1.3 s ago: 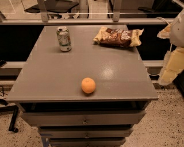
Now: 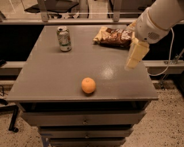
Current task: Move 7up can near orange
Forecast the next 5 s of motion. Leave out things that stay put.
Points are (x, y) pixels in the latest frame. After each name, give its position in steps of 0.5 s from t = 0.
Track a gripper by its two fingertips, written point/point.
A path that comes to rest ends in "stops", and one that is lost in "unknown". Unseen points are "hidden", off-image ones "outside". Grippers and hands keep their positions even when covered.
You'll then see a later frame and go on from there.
7up soda can: (64, 39) (64, 39) (64, 39) (64, 39) (64, 39) (64, 39) (64, 39) (64, 39) (64, 39) (65, 37) (68, 36)
robot gripper with yellow fingers: (127, 69)/(126, 29) (109, 56)/(110, 20) (92, 44)/(97, 13) (82, 46)/(90, 18) (80, 45)/(88, 18) (69, 44)/(78, 18) (63, 43)/(72, 21) (60, 44)/(68, 26) (57, 40)/(63, 30) (57, 38)/(63, 28) (61, 37)/(67, 27)

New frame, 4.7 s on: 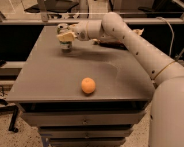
7up soda can: (65, 36) (70, 36) (81, 40) (83, 42) (84, 45) (92, 50) (101, 57) (104, 64) (106, 71) (106, 73) (105, 75)
robot gripper with yellow fingers: (57, 37)/(63, 28) (63, 37)/(69, 27) (73, 40)/(80, 30) (75, 43)/(82, 32) (76, 45)/(83, 34) (85, 51)/(92, 39) (94, 59)/(101, 45) (98, 67)/(104, 52) (100, 75)/(105, 58) (103, 79)/(103, 58) (106, 83)/(101, 58)

